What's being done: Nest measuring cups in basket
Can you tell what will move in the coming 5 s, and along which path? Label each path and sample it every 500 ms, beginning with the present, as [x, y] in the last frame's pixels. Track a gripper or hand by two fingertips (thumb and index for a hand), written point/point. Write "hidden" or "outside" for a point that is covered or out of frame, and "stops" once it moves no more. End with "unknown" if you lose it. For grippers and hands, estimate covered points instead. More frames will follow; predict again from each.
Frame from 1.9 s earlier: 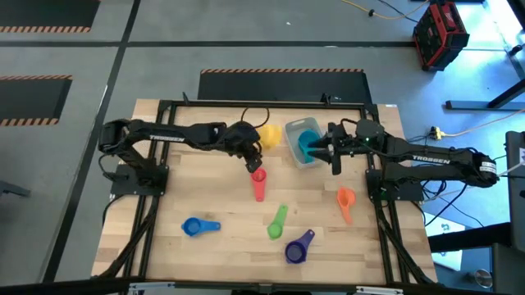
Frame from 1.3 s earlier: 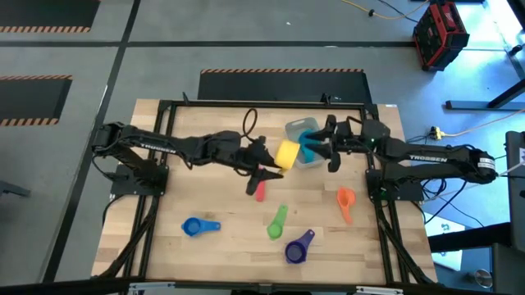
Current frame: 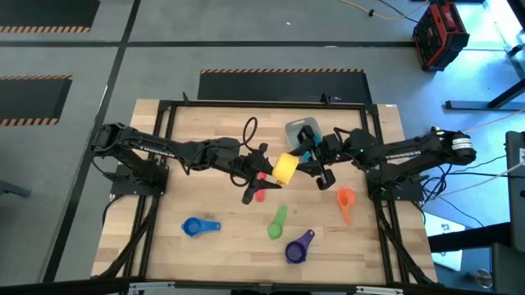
yellow measuring cup: [285, 170] [285, 168] [288, 168] [290, 167] [290, 167] [293, 165] [301, 151] [310, 133] [309, 135] stops
robot's left gripper: [284, 178]/[282, 186] [284, 178]/[282, 186] [284, 176]/[282, 184] [284, 171]/[283, 179] [284, 168]/[283, 178] [282, 171]/[282, 180] [274, 169]/[275, 178] stops
robot's right gripper: [291, 165]/[287, 155] [289, 163]/[285, 154] [287, 161]/[284, 154] [285, 156]/[285, 156] [285, 156]/[285, 156] [283, 152]/[283, 152] [297, 140]/[297, 140] [315, 121]/[315, 121] [314, 130]/[314, 130] stops

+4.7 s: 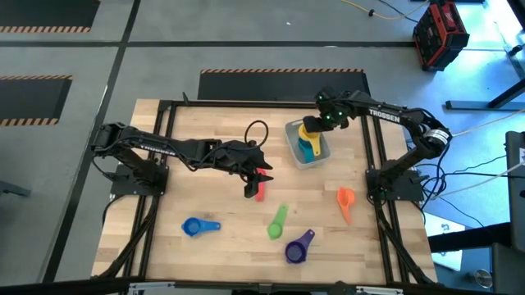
robot's right gripper: [315, 132]/[315, 132] [317, 135]/[317, 135] [315, 139]/[315, 139] [315, 139]/[315, 138] [315, 137]/[316, 137] [315, 137]/[316, 137] [315, 138]/[315, 138] [314, 143]/[315, 143] [312, 140]/[317, 141] [316, 135]/[321, 135] [313, 142]/[317, 140]

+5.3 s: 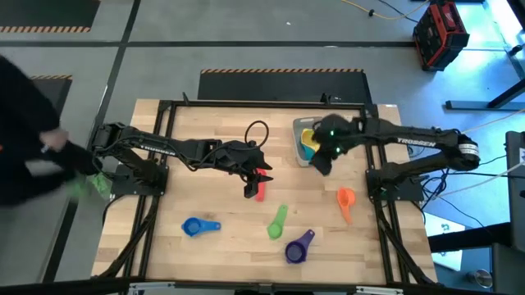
purple measuring cup: [299, 248] [299, 248] [299, 248] [299, 248] [299, 248] [299, 248] [299, 245] [299, 245] [300, 245] [302, 239] [308, 211]
human hand: [48, 148]/[57, 151] [39, 224]/[51, 227] outside outside outside outside outside outside outside outside outside
robot's right gripper: [309, 164]/[311, 160] [309, 204]/[308, 198] [302, 229]/[299, 222] [298, 241]/[295, 235] [297, 243]/[294, 236] [295, 244]/[292, 238] [295, 244]/[293, 239] [293, 242]/[292, 238] [293, 241]/[293, 240] [291, 238]/[291, 238] [302, 209]/[302, 209]

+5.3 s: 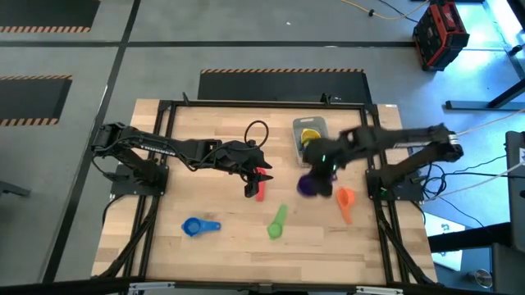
purple measuring cup: [313, 184] [315, 143] [316, 138] [316, 137] [316, 137] [315, 139] stops
robot's right gripper: [310, 177]/[310, 177] [317, 132]/[317, 132] [321, 135]/[321, 135] [320, 130]/[320, 130] [319, 134]/[320, 134] [317, 135]/[319, 135] [316, 135]/[320, 135] [317, 136]/[321, 135] [322, 165]/[324, 162] [341, 191]/[343, 187] [335, 202]/[337, 199]

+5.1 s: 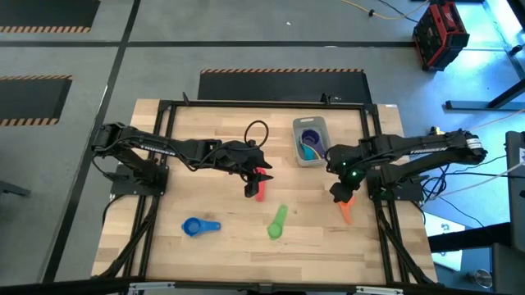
orange measuring cup: [346, 202] [346, 202] [346, 202] [346, 202] [346, 202] [346, 202] [346, 202] [351, 202] [357, 202] [358, 202] [353, 203]
robot's right gripper: [335, 202]/[337, 199] [327, 199]/[329, 195] [335, 200]/[336, 194] [350, 195]/[352, 189] [343, 194]/[345, 188] [344, 193]/[346, 187] [346, 193]/[347, 187] [351, 192]/[352, 187] [356, 192]/[357, 189] [354, 192]/[354, 189] [348, 192]/[348, 192]

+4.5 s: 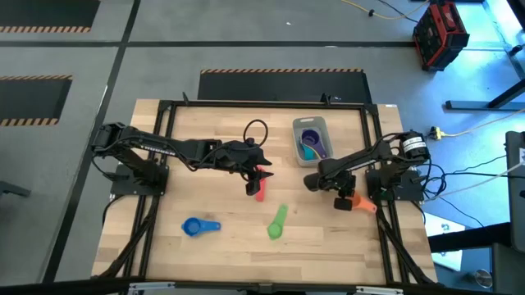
orange measuring cup: [358, 202] [353, 203] [340, 186] [325, 165] [310, 144] [307, 140] [313, 143] stops
robot's left gripper: [272, 165]/[273, 174] [272, 165]/[273, 174] [272, 165]/[273, 174] [269, 176]/[269, 185] [236, 169]/[236, 179] [226, 176]/[227, 186] stops
robot's right gripper: [354, 192]/[354, 189] [348, 192]/[348, 192] [338, 187]/[338, 187] [313, 154]/[313, 154] [308, 132]/[308, 131] [307, 131]/[307, 131] [314, 134]/[314, 134] [316, 132]/[316, 131] [315, 131]/[315, 131] [313, 134]/[314, 133] [314, 132]/[316, 128]

